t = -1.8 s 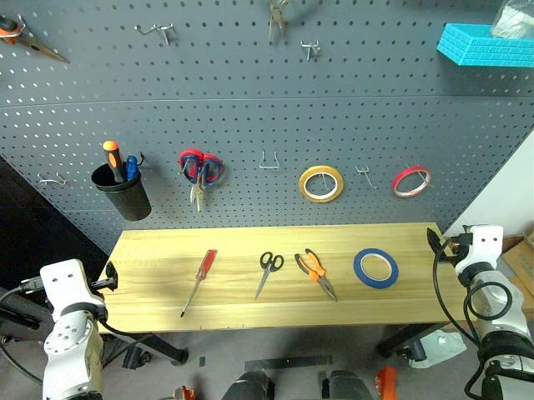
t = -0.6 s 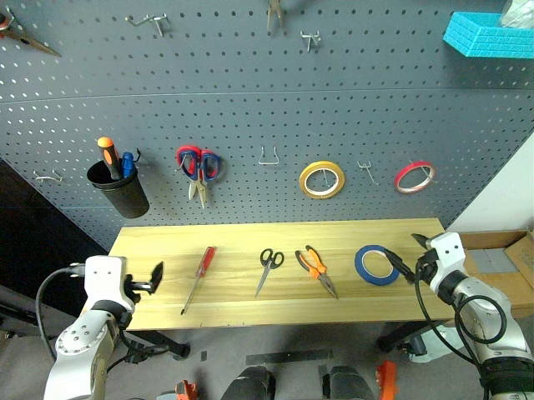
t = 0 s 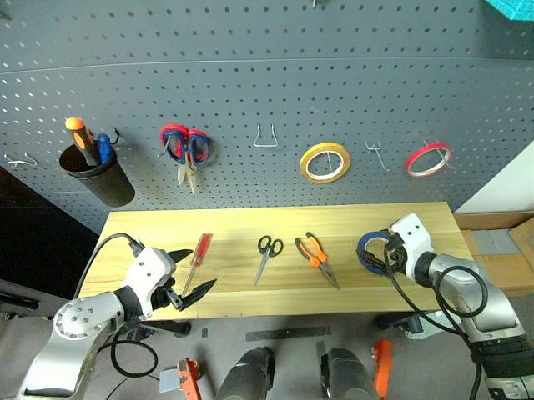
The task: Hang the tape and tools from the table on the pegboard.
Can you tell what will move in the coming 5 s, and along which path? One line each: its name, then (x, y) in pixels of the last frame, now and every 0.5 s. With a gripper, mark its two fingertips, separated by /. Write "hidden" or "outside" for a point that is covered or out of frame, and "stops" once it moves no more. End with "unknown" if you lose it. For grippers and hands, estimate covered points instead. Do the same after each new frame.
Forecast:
blue tape roll: (380, 252) (376, 242) (372, 238) (370, 235) (384, 203) (377, 140) (373, 148) (355, 140) (352, 142) stops
orange-handled pliers: (317, 259) (313, 250) (309, 248) (308, 246) (305, 245) (305, 245) (305, 244) (302, 243) stops
small black scissors: (267, 257) (262, 250) (256, 248) (256, 248) (253, 248) (254, 248) (252, 247) (249, 248) stops
red-handled screwdriver: (195, 266) (185, 264) (179, 264) (179, 263) (174, 265) (174, 265) (173, 265) stops
left gripper: (194, 251)/(217, 279) (230, 233)/(245, 268) (238, 227)/(249, 265) (241, 222)/(254, 261) (249, 208)/(262, 247) (249, 196)/(265, 234) (244, 195)/(260, 233) (219, 203)/(237, 237) (196, 226)/(208, 261) (193, 227)/(204, 262) (195, 223)/(207, 258)
right gripper: (357, 250)/(380, 231) (353, 257)/(375, 238) (354, 257)/(373, 239) (360, 251)/(370, 242) (367, 226)/(374, 220) (352, 167)/(360, 157) (349, 170)/(358, 161) (330, 219)/(360, 197) (276, 251)/(294, 229) (272, 248)/(302, 231) (287, 246)/(300, 236)

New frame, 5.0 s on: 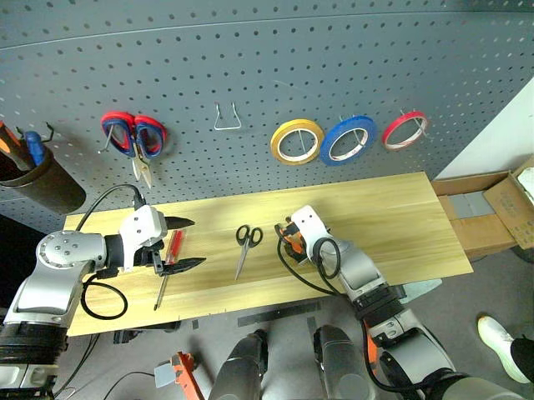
orange-handled pliers: (300, 242) (299, 242) (290, 227) (254, 160) (219, 93) (196, 51) (194, 54) (199, 66) (207, 81) (214, 96) (216, 99)
left gripper: (195, 223)/(207, 258) (198, 221)/(209, 257) (189, 214)/(207, 244) (182, 210)/(204, 236) (175, 205)/(201, 229) (170, 200)/(199, 221) (172, 192)/(201, 214) (174, 181)/(205, 203) (172, 181)/(204, 202) (171, 182)/(203, 201) (184, 206)/(215, 225)
right gripper: (287, 246)/(300, 236) (291, 243)/(299, 238) (285, 230)/(293, 225) (244, 167)/(260, 156) (203, 103)/(228, 87) (177, 63)/(207, 42) (178, 65)/(207, 44) (184, 78)/(213, 54) (189, 87)/(225, 58) (193, 96)/(237, 62) (243, 130)/(278, 97)

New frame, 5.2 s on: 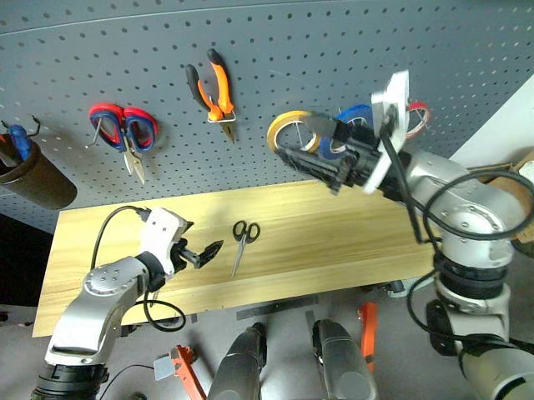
blue tape roll: (347, 132) (352, 130) (357, 131) (360, 131) (360, 131) (362, 128) stops
orange-handled pliers: (216, 97) (220, 93) (227, 91) (231, 91) (229, 90) (229, 87) (232, 87) (235, 87) stops
small black scissors: (243, 244) (244, 242) (248, 240) (248, 240) (237, 235) (204, 207) (159, 161) (130, 147) (126, 143) (136, 148) (131, 133)
red-handled screwdriver: (164, 265) (165, 262) (169, 259) (171, 257) (169, 258) (169, 256) (169, 254) (171, 252) stops
left gripper: (194, 223)/(224, 241) (219, 242)/(248, 259) (226, 242)/(253, 252) (238, 244)/(250, 247) (230, 237)/(235, 239) (199, 218)/(204, 219) (157, 174)/(165, 176) (131, 165)/(140, 167) (128, 161)/(137, 162) (137, 165)/(146, 166) (120, 164)/(156, 167)
right gripper: (275, 150)/(302, 118) (294, 279)/(300, 231) (290, 288)/(294, 238) (290, 287)/(293, 237) (288, 271)/(295, 224) (274, 238)/(282, 187) (271, 197)/(285, 143) (279, 203)/(290, 150) (280, 204)/(291, 151) (279, 206)/(290, 153) (275, 206)/(286, 152)

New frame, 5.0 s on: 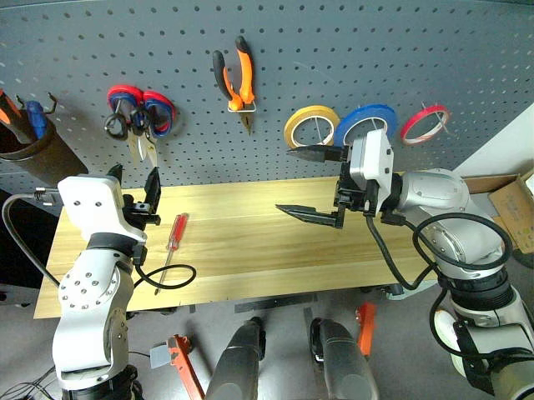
blue tape roll: (365, 130) (365, 130) (361, 129) (356, 128) (351, 126) (363, 129) stops
orange-handled pliers: (238, 87) (239, 87) (233, 87) (227, 87) (219, 87) (236, 87) stops
small black scissors: (131, 133) (139, 128) (135, 129) (127, 131) (118, 132) (133, 128) stops
red-handled screwdriver: (172, 250) (172, 250) (169, 252) (163, 254) (131, 249) (58, 196) hidden hidden hidden (17, 132) hidden
left gripper: (120, 164)/(156, 167) (127, 222)/(164, 223) (147, 236)/(180, 240) (154, 236)/(179, 239) (133, 231)/(141, 232) (57, 177)/(70, 177) (9, 63)/(12, 63) outside outside (1, 52)/(23, 56) (39, 28)/(122, 49)
right gripper: (275, 206)/(286, 152) (280, 213)/(296, 172) (267, 232)/(282, 194) (258, 236)/(272, 195) (258, 238)/(269, 192) (255, 238)/(257, 180) (255, 210)/(260, 153) (256, 199)/(263, 144) (256, 198)/(264, 144) (257, 197)/(266, 143) (265, 195)/(275, 142)

